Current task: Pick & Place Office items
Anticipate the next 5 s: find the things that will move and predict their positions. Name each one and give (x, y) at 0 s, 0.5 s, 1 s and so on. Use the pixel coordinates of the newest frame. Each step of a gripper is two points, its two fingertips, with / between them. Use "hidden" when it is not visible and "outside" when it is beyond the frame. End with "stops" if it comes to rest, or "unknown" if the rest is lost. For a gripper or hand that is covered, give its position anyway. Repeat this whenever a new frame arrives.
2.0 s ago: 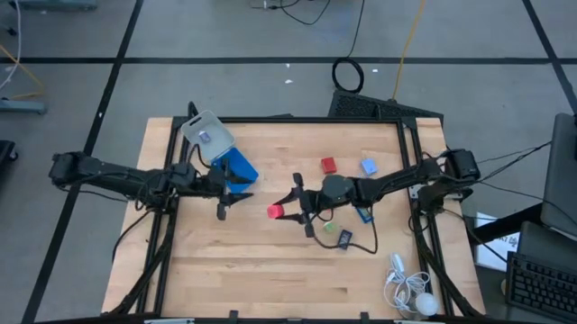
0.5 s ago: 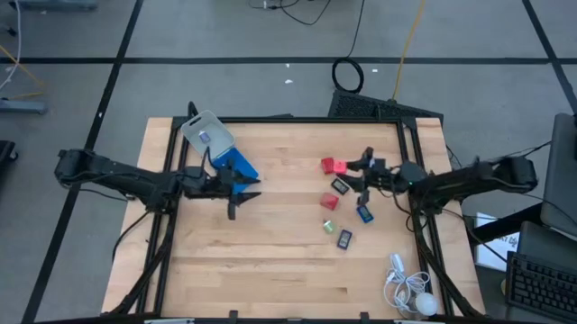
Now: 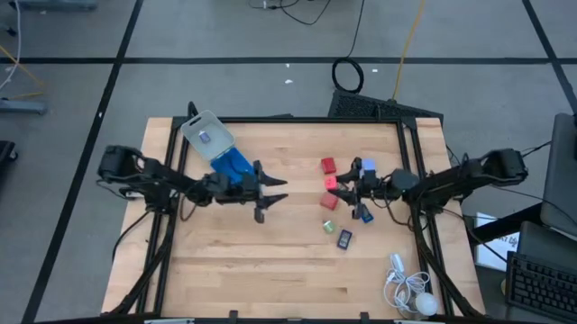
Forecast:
pink stamp: (330, 183) (310, 195) (304, 197) (304, 197) (304, 197) (304, 197) (304, 197) (304, 197) (296, 192) (266, 169) (238, 150)
robot's left gripper: (289, 184)/(289, 195) (302, 190)/(302, 202) (302, 192)/(302, 204) (302, 192)/(302, 204) (304, 191)/(303, 203) (304, 191)/(303, 203) (304, 191)/(303, 203) (304, 193)/(303, 202) (297, 187)/(298, 197) (267, 168)/(270, 177) (232, 147)/(238, 151)
robot's right gripper: (327, 189)/(327, 180) (309, 201)/(308, 191) (303, 203)/(302, 193) stops

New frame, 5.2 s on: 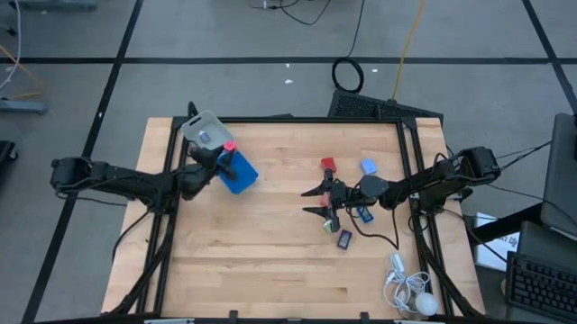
pink stamp: (230, 147) (218, 146) (211, 145) (211, 146) (211, 149) hidden hidden (212, 152) stops
robot's left gripper: (227, 146)/(234, 149) (215, 142)/(223, 143) (211, 144)/(219, 145) (211, 145)/(219, 146) (210, 145)/(219, 147) (222, 147)/(230, 150) (247, 155)/(250, 162) (251, 166)/(252, 173) stops
robot's right gripper: (302, 207)/(301, 195) (302, 207)/(301, 195) (302, 207)/(301, 195) (302, 207)/(301, 195) (302, 207)/(301, 195) (302, 207)/(301, 195) (302, 207)/(301, 195) (330, 176)/(338, 167) (356, 168)/(368, 162) (363, 169)/(375, 164) (361, 172)/(372, 167)

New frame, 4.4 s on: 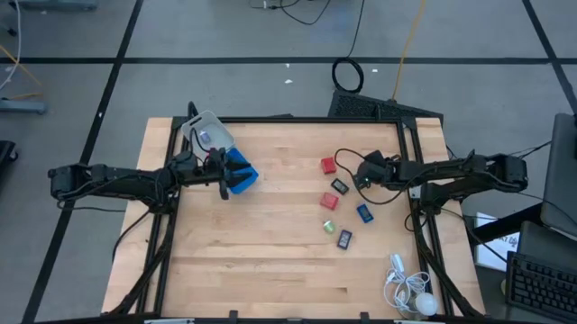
light blue stamp: hidden hidden (365, 167) (352, 168) (330, 176) (322, 185) (314, 187) (308, 188) stops
robot's left gripper: (251, 166)/(252, 174) (251, 166)/(252, 174) (251, 166)/(252, 175) (251, 166)/(252, 174) (251, 166)/(252, 174) (255, 174)/(257, 181) (277, 179)/(280, 187) (296, 183)/(299, 192) (302, 182)/(306, 191) stops
robot's right gripper: (363, 169)/(375, 163) (362, 171)/(373, 166) (361, 174)/(370, 168) (346, 174)/(354, 168) (325, 182)/(328, 173) (321, 191)/(322, 180) (307, 196)/(311, 182) (303, 196)/(306, 182) stops

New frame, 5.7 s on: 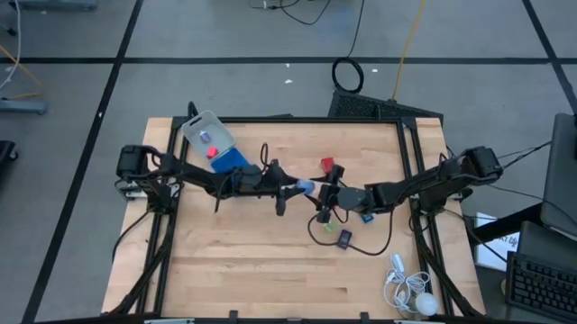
light blue stamp: (306, 186) (282, 179) (258, 172) (236, 162) (216, 148) (206, 140) (208, 139) (210, 140) (215, 141) stops
robot's left gripper: (303, 183)/(305, 190) (291, 181)/(292, 188) (259, 175)/(260, 182) (231, 155)/(235, 161) (210, 143)/(216, 145) (204, 143)/(210, 144) (206, 139)/(211, 139) (205, 140)/(211, 140) (210, 140)/(217, 140) (210, 141)/(218, 141) (229, 140)/(234, 142)
robot's right gripper: (305, 194)/(310, 179) (318, 196)/(322, 182) (332, 198)/(332, 184) (339, 195)/(339, 182) (339, 193)/(339, 180) (339, 193)/(339, 180) (337, 193)/(337, 181) (333, 189)/(335, 177) stops

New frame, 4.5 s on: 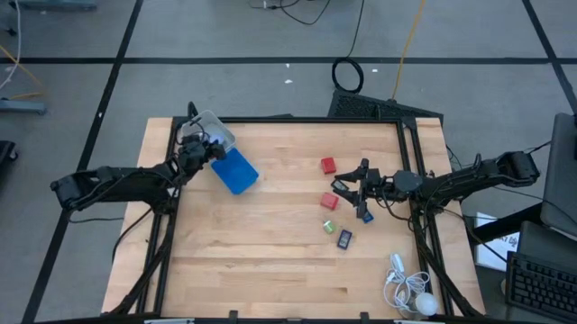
robot's left gripper: (210, 141)/(218, 141) (229, 140)/(234, 142) (241, 151)/(242, 156) (246, 171)/(244, 180) (246, 190)/(242, 200) (246, 182)/(247, 188) (228, 182)/(228, 188) stops
robot's right gripper: (333, 189)/(335, 177) (333, 189)/(335, 177) (333, 190)/(334, 178) (333, 190)/(334, 178) (333, 190)/(334, 178) (333, 191)/(334, 178) (333, 191)/(334, 179) (337, 197)/(341, 185) (365, 211)/(371, 203) (362, 218)/(368, 212) (365, 220)/(371, 214)

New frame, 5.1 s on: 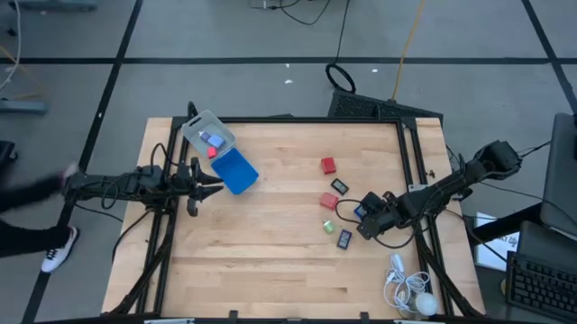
dark blue stamp: (362, 213) (358, 213) (346, 204) (331, 196) (319, 186) (309, 189) (302, 188) stops
robot's left gripper: (224, 181)/(224, 187) (224, 181)/(224, 187) (224, 181)/(224, 187) (225, 179)/(226, 185) (236, 174)/(238, 182) (251, 174)/(252, 183) (275, 177)/(277, 186) (294, 179)/(298, 188) (302, 180)/(307, 189) stops
robot's right gripper: (366, 220)/(371, 214) (361, 219)/(366, 213) (347, 212)/(351, 204) (329, 201)/(332, 192) (317, 191)/(319, 181) (308, 195)/(309, 185) (301, 193)/(304, 183) stops

